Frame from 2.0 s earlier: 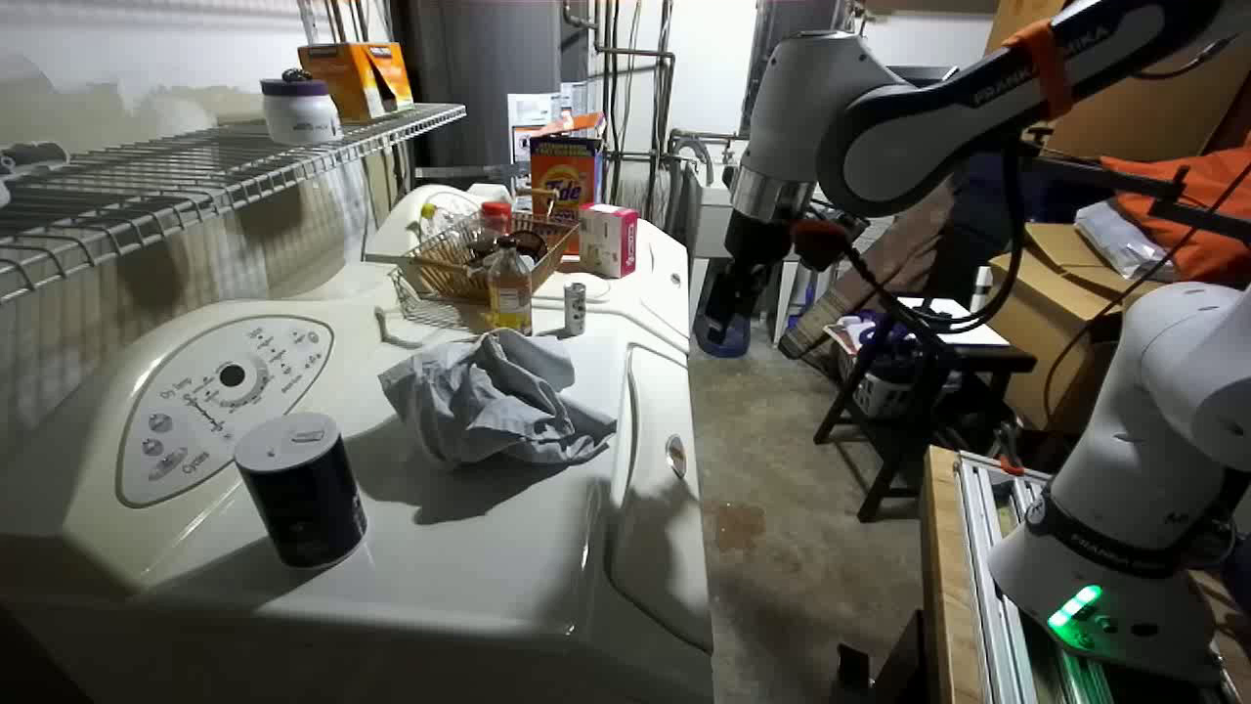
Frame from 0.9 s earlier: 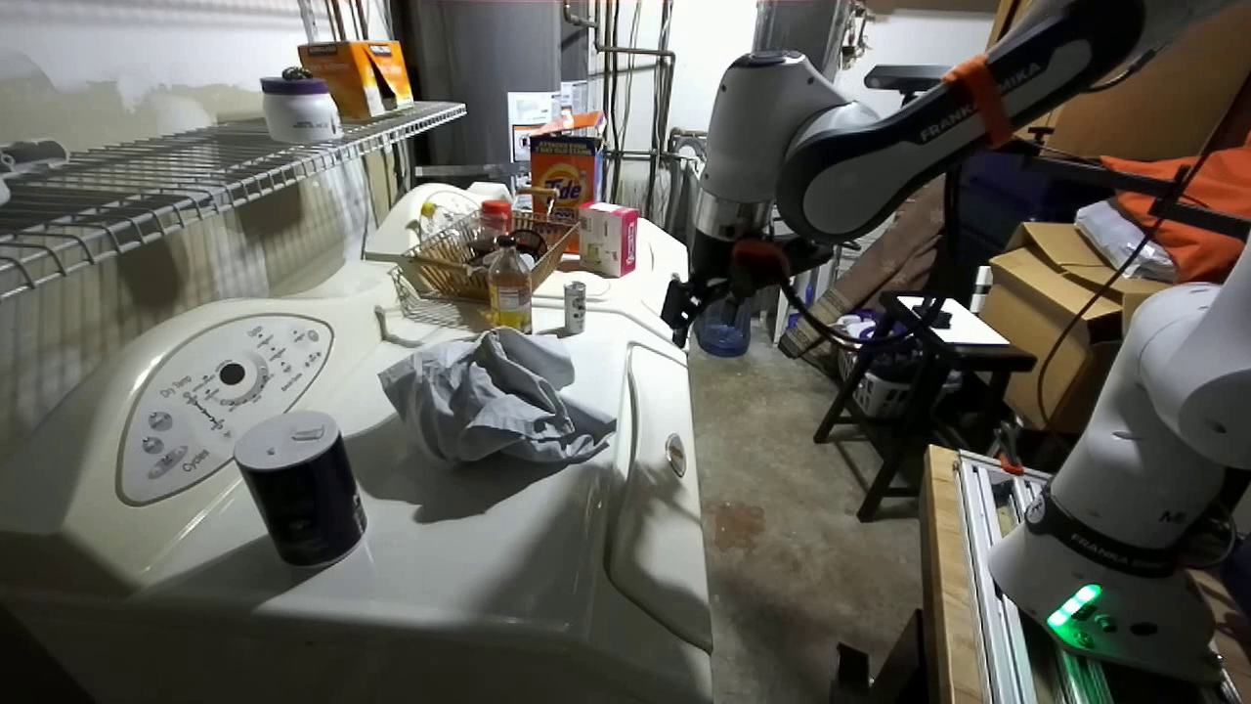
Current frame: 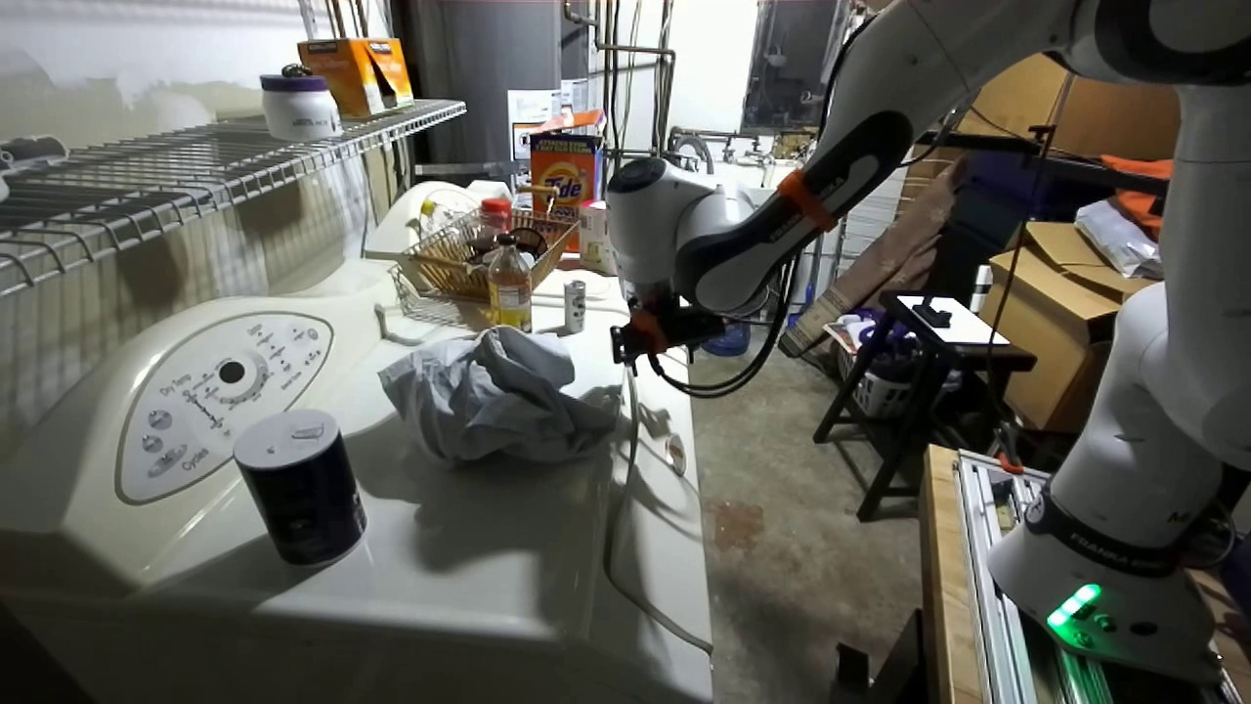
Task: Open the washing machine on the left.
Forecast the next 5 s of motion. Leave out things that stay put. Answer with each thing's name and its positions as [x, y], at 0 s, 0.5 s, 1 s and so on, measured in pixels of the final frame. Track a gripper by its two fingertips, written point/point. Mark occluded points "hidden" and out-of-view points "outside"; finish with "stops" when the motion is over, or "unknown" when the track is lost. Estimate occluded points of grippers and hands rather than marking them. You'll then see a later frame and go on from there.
gripper: [687, 360]/[637, 372] [674, 365]/[625, 375] [678, 371]/[629, 381] [681, 373]/[633, 384] [682, 373]/[635, 387] [695, 385]/[650, 399] [695, 386]/[650, 399] [691, 377]/[644, 386] stops

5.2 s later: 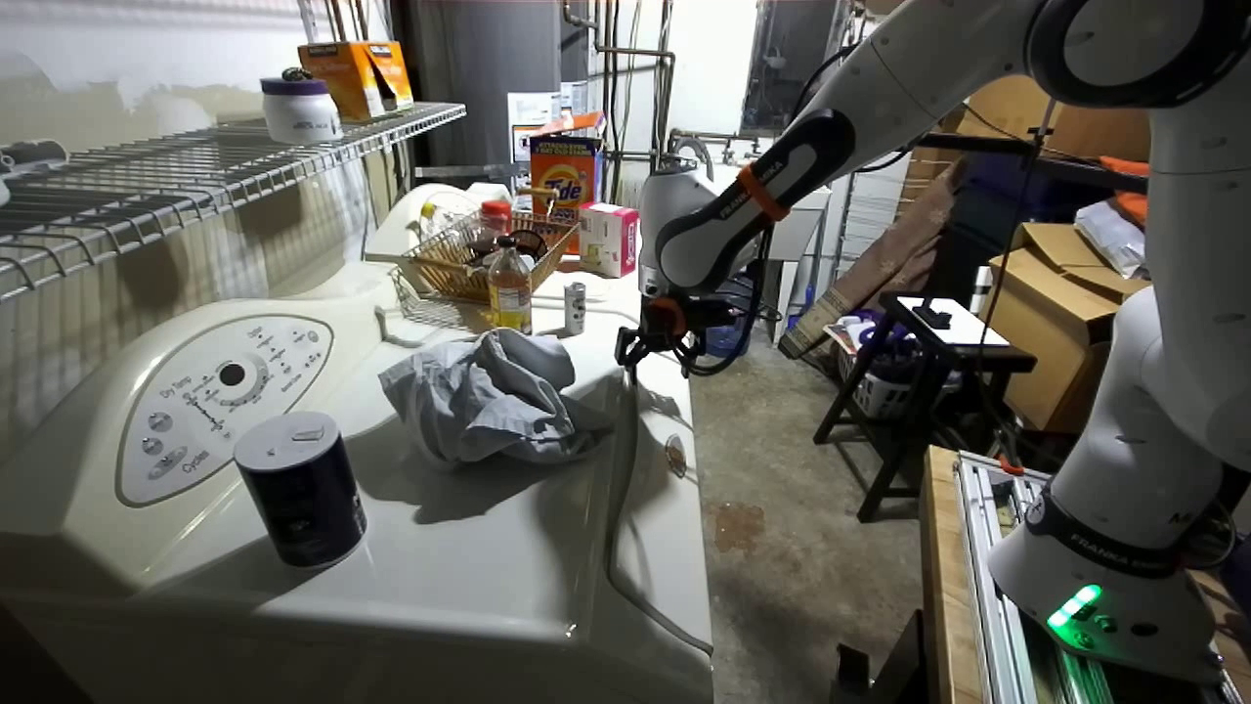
gripper: [683, 375]/[636, 382] [678, 385]/[631, 393] [677, 387]/[632, 398] [698, 383]/[654, 399] [693, 380]/[650, 390] [680, 379]/[638, 387] [679, 386]/[637, 394] [679, 391]/[635, 400] [678, 379]/[633, 390] [677, 365]/[632, 379] [679, 360]/[634, 377]

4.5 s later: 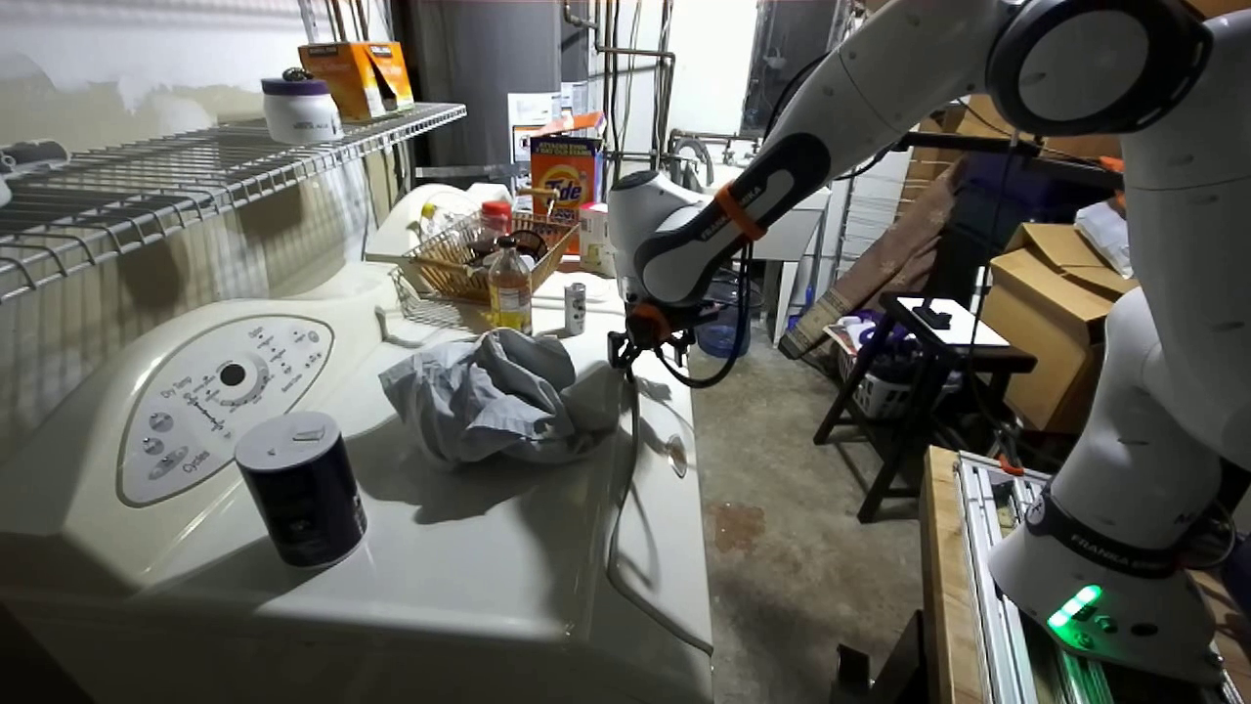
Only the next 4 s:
white washing machine door: [669, 493] [669, 493] [688, 498] [715, 507] [722, 508] [726, 508] [736, 512] [750, 520] [760, 525]
gripper: [677, 364]/[632, 379] [679, 360]/[635, 377] [687, 360]/[642, 376] [776, 368]/[735, 387] [768, 368]/[727, 387] [754, 341]/[711, 357] [732, 328]/[691, 347] [728, 304]/[697, 328] [744, 272]/[721, 295]

